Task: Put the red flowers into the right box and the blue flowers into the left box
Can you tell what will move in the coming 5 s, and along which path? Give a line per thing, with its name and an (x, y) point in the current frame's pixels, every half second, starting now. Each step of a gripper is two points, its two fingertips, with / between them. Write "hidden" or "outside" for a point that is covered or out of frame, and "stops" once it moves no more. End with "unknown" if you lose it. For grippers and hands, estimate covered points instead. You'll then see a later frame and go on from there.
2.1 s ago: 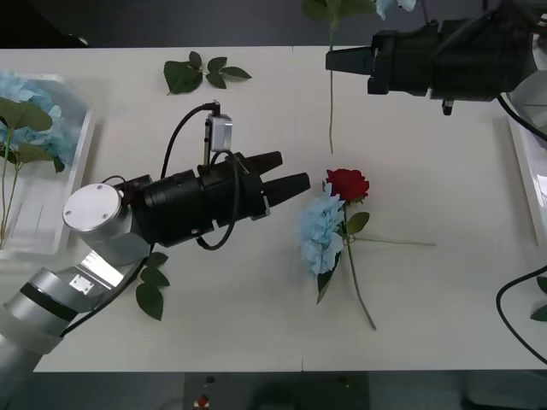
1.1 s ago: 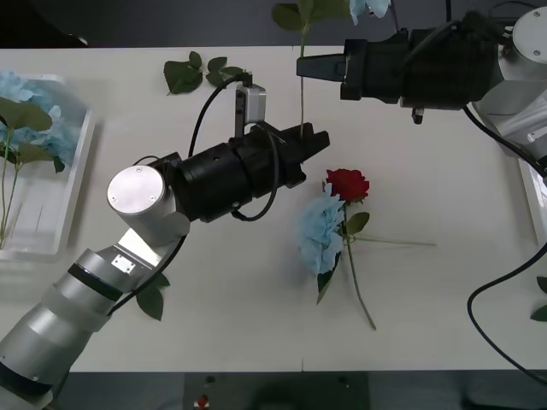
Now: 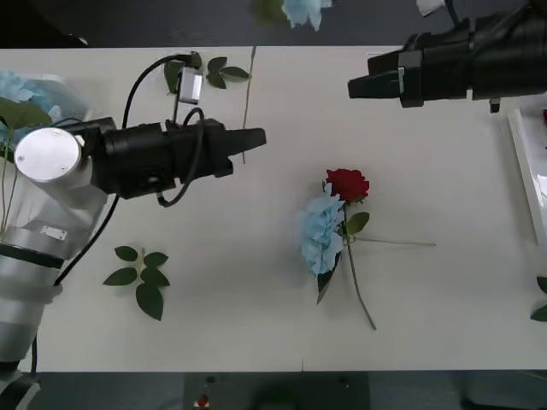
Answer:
blue flower: (273, 38) (171, 67) hidden hidden (4, 115) (8, 130) (15, 141) stops
blue flower: (340, 237) (340, 237) (340, 237) (340, 237) (340, 237) (340, 237) (340, 215) (340, 160) (329, 68) (282, 56) (278, 52)
robot's left gripper: (266, 134)/(266, 134) (155, 128)/(155, 129) outside outside outside outside outside (42, 162)/outside (183, 180)/(153, 167) (268, 168)/(237, 150) (285, 166)/(253, 147)
robot's right gripper: (349, 84)/(366, 64) (399, 168)/(406, 126) (416, 228)/(411, 179) (404, 256)/(399, 207) (383, 260)/(377, 214) (366, 256)/(365, 225) (368, 239)/(368, 239) (358, 190)/(358, 190) (325, 119)/(325, 119) (276, 100)/(276, 100) (264, 86)/(264, 86)

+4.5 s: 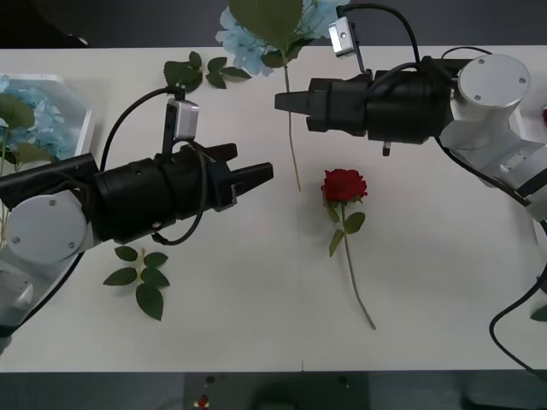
blue flower: (282, 56) (278, 52) (274, 48) (275, 46) (238, 40) (179, 30) hidden hidden hidden (9, 128) (81, 196)
robot's left gripper: (268, 168)/(237, 150) (285, 166)/(253, 147) (286, 136)/(272, 130) (286, 139)/(285, 139) (254, 132)/(254, 132) (134, 115)/(134, 115) outside outside outside outside outside
robot's right gripper: (276, 100)/(276, 100) (264, 86)/(264, 86) (263, 85)/(264, 85) (264, 84)/(264, 84) (274, 92)/(293, 87) (316, 136)/(339, 125) (357, 205)/(391, 191) (378, 225)/(422, 208) (344, 228)/(387, 213) (347, 252)/(388, 233) (332, 258)/(371, 241)

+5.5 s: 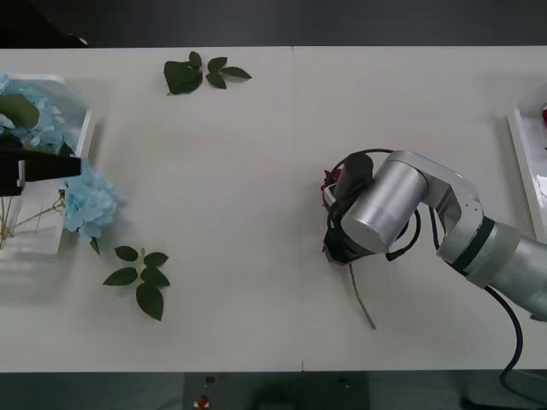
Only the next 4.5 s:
robot's left gripper: (77, 165)/(47, 160) (175, 176)/(151, 163) (165, 147)/(142, 129) (185, 121)/(162, 104) (189, 149)/(174, 129) stops
robot's right gripper: (330, 255)/(365, 241) (347, 247)/(347, 247) (390, 214)/(391, 214) outside outside outside outside outside (479, 148)/(488, 103) (410, 164)/(407, 112)

